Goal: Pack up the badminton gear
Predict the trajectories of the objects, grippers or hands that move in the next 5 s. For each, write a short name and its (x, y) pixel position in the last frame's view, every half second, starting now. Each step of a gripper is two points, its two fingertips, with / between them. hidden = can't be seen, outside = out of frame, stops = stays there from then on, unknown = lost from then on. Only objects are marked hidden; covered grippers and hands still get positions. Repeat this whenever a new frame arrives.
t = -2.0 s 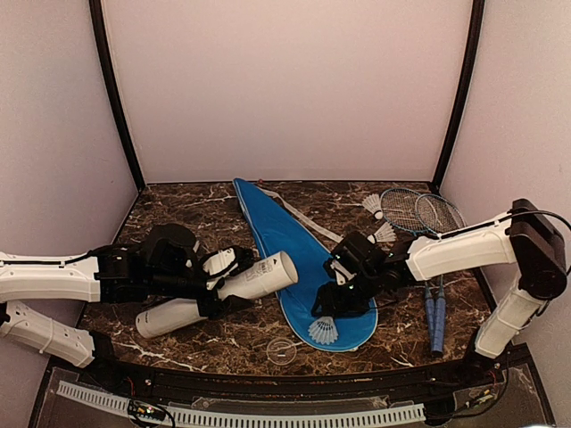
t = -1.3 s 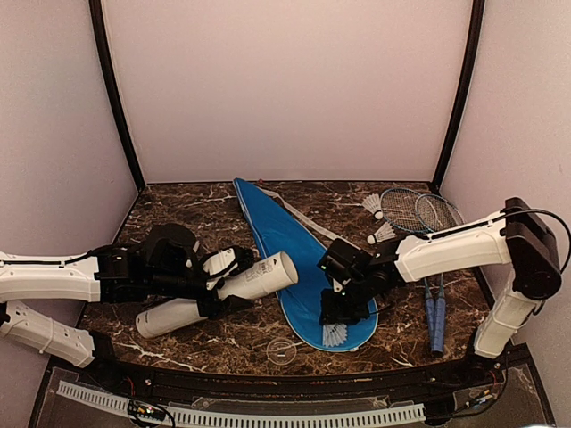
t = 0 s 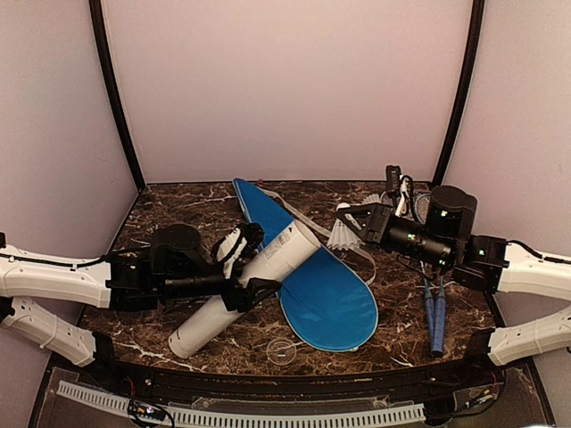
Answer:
white shuttlecock tube: (245, 287) (249, 286) (252, 285) (255, 283) (256, 282) (255, 281) (257, 284) (261, 290) stops
white shuttlecock: (344, 229) (338, 211) (325, 211) (312, 212) (306, 211) (305, 210) (309, 217) (318, 229) (321, 234) stops
robot's left gripper: (265, 261)/(280, 285) (269, 261)/(284, 284) (271, 258)/(286, 281) (274, 254)/(289, 277) (275, 254)/(290, 276) (274, 254)/(288, 276) (274, 256)/(287, 279) (279, 268)/(288, 293) stops
robot's right gripper: (339, 213)/(343, 216) (335, 191)/(339, 195) (310, 196)/(314, 199) (300, 201)/(304, 203) (297, 200)/(302, 202) (297, 204)/(309, 208) (299, 200)/(317, 206) (323, 186)/(331, 194) (321, 207)/(324, 210) (319, 216)/(320, 219) (317, 212)/(318, 213)

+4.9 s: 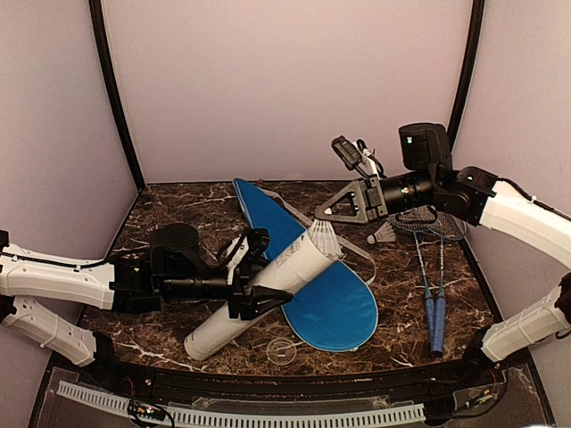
white shuttlecock tube: (263, 292) (261, 289) (260, 288) (261, 289) (262, 289) (265, 288) (266, 287) (266, 287) (255, 281) (215, 261) (172, 244)
white shuttlecock: (323, 235) (319, 229) (319, 227) (319, 225) (317, 223) (315, 225) (316, 225) hidden hidden hidden hidden
robot's left gripper: (283, 271)/(290, 297) (282, 268)/(291, 293) (281, 268)/(290, 292) (283, 268)/(290, 292) (281, 266)/(290, 289) (284, 260)/(293, 283) (284, 261)/(293, 283) (284, 261)/(293, 283) (279, 256)/(291, 278) (225, 227)/(241, 243) (176, 200)/(194, 210)
robot's right gripper: (316, 216)/(317, 217) (312, 209)/(314, 210) (312, 206)/(314, 207) (315, 204)/(317, 203) (315, 205)/(317, 204) (311, 216)/(317, 214) (322, 204)/(327, 204) (318, 214)/(319, 214) (324, 205)/(330, 205) (322, 216)/(340, 221) (274, 256)/(300, 258)

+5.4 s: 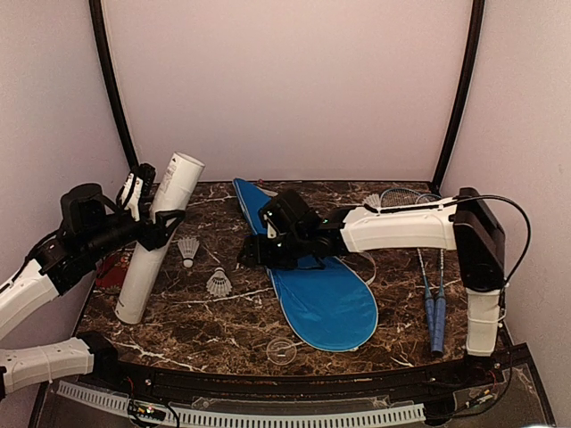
white shuttlecock: (219, 284) (220, 285) (221, 286) (224, 286) (250, 279) (314, 284) (326, 308) (325, 322) (331, 320) (332, 321) (330, 310)
robot's right gripper: (239, 260)/(264, 263) (210, 266)/(234, 267) (212, 275)/(231, 274) (211, 287)/(225, 284) (225, 257)/(237, 254) (308, 273)/(319, 271) (319, 293)/(337, 290) (312, 298)/(335, 291) (317, 311)/(336, 303) (319, 319)/(334, 312) (319, 319)/(328, 315)

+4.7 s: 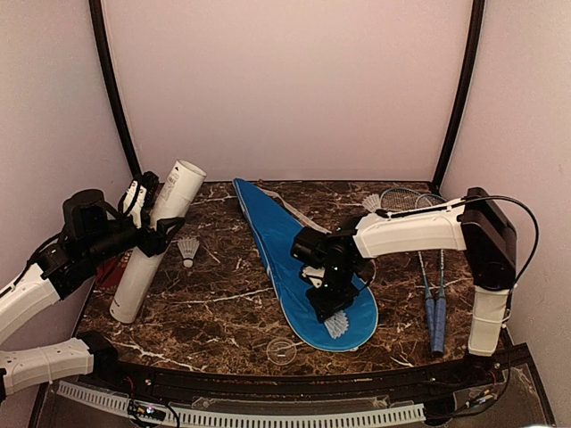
white shuttlecock tube: (157, 241) (169, 241) (211, 259) (217, 267) (214, 270) (211, 274) (211, 275) (210, 275) (212, 276) (218, 278) (231, 283)
white shuttlecock: (335, 322) (326, 300) (332, 285) (333, 316) (319, 325) (319, 326) (315, 327) (311, 327) (311, 321) (319, 305) (331, 265)
robot's left gripper: (165, 206)/(183, 221) (175, 208)/(191, 223) (230, 231)/(244, 248) (231, 233)/(246, 248) (225, 236)/(240, 251) (222, 240)/(237, 253) (222, 242)/(237, 255) (221, 242)/(236, 255) (221, 241)/(236, 254) (229, 244)/(244, 258) (249, 254)/(260, 271)
robot's right gripper: (321, 320)/(331, 315) (313, 298)/(322, 295) (320, 262)/(329, 263) (323, 301)/(342, 306) (328, 288)/(353, 290) (324, 311)/(342, 309) (313, 318)/(330, 317) (308, 317)/(322, 318) (307, 315)/(316, 317) (318, 291)/(325, 293) (331, 257)/(338, 259)

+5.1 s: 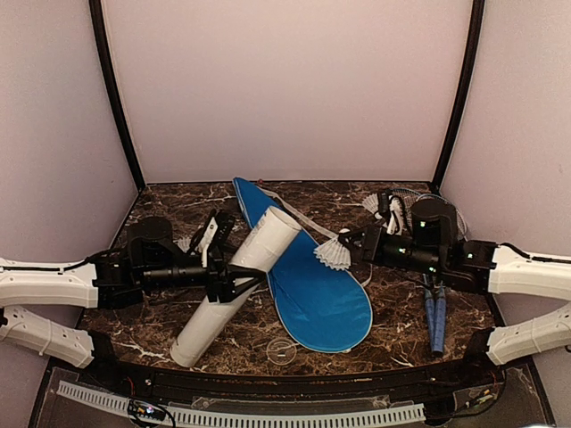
white shuttlecock tube: (236, 284) (245, 289) (251, 292) (253, 293) (255, 292) (258, 290) (260, 291) (252, 296) (238, 300) (223, 289) (213, 277)
white shuttlecock: (335, 251) (337, 228) (332, 223) (323, 230) (317, 230) (314, 225) (313, 224) (324, 255) (323, 280) (309, 281) (301, 282)
robot's left gripper: (254, 258)/(264, 276) (268, 267)/(274, 288) (273, 270)/(279, 290) (276, 271)/(282, 292) (277, 271)/(284, 292) (280, 267)/(289, 287) (284, 264)/(293, 283) (276, 275)/(283, 297) (266, 286)/(271, 309) (242, 263)/(250, 281) (236, 252)/(246, 270)
robot's right gripper: (340, 237)/(347, 240) (352, 195)/(358, 198) (334, 208)/(340, 209) (318, 218)/(325, 217) (308, 220)/(315, 220) (307, 212)/(315, 213) (306, 208)/(315, 210) (330, 211)/(338, 214) (347, 225)/(363, 231) (348, 285)/(368, 284) (329, 292)/(350, 291)

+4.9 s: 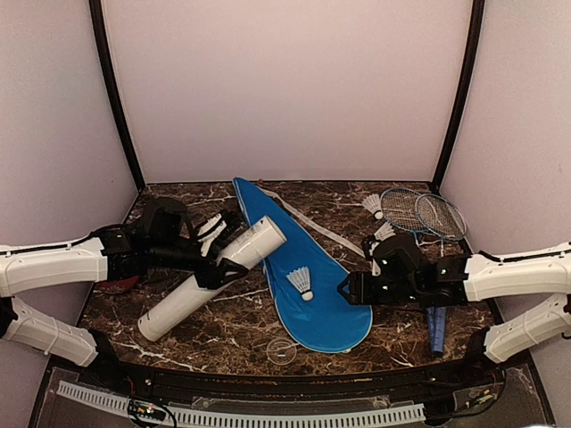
white shuttlecock tube: (213, 277) (212, 275) (212, 275) (212, 274) (212, 274) (212, 275) (212, 275) (215, 278) (218, 284) (224, 302) (222, 306)
white shuttlecock: (301, 282) (301, 282) (302, 282) (305, 282) (305, 282) (306, 282) (305, 282) (316, 279) (339, 271) (348, 288) (347, 298)
robot's left gripper: (236, 254)/(246, 272) (235, 251)/(246, 269) (235, 251)/(245, 269) (235, 250)/(245, 268) (236, 250)/(245, 269) (236, 253)/(244, 272) (236, 253)/(244, 272) (236, 253)/(244, 272) (239, 259)/(246, 281) (249, 291)/(252, 316) (252, 299)/(253, 324)
robot's right gripper: (339, 289)/(360, 289) (310, 299)/(328, 295) (297, 299)/(313, 293) (308, 288)/(317, 284) (321, 292)/(327, 289) (325, 302)/(339, 297) (304, 297)/(321, 290) (307, 294)/(315, 290) (334, 280)/(343, 276) (356, 310)/(362, 305) (342, 320)/(347, 315)

